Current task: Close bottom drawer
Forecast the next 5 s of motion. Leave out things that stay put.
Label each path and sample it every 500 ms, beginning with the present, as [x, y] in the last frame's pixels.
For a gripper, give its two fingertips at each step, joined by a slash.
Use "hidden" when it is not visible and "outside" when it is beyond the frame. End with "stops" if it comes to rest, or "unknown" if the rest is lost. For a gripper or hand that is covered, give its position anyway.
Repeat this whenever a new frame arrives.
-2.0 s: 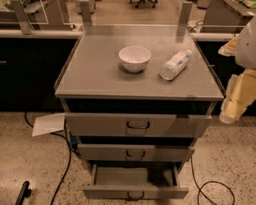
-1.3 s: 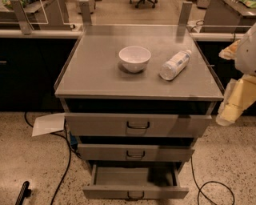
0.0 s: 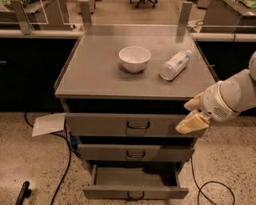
robot gripper with yellow fingers: [185, 106]/[178, 129] [183, 115]/[181, 121] [171, 139]/[171, 142] [154, 166]/[154, 169] [143, 174]/[143, 177] [139, 177]/[139, 180] [140, 185]/[140, 187] [141, 194]/[141, 197] [141, 196]/[141, 199] stops

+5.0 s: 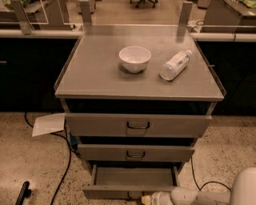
grey drawer with black handle: [135, 181] [135, 180] [135, 177] [135, 174] [135, 172] [135, 170] [135, 168] stops
robot gripper with yellow fingers: [142, 197]/[142, 200] [144, 194]/[144, 197] [146, 190]/[146, 192] [148, 185]/[148, 188] [150, 181]/[150, 184] [152, 177]/[152, 180] [154, 173]/[154, 176] [154, 171]/[154, 174] [154, 172]/[154, 175] [157, 171]/[157, 174] [160, 171]/[160, 174]

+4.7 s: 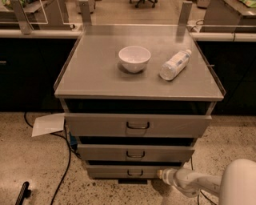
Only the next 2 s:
robot gripper with yellow fingers: [158, 171]/[158, 174] [161, 172]/[161, 174] [163, 173]/[163, 175] [160, 174]/[159, 177] [153, 178]/[148, 181]

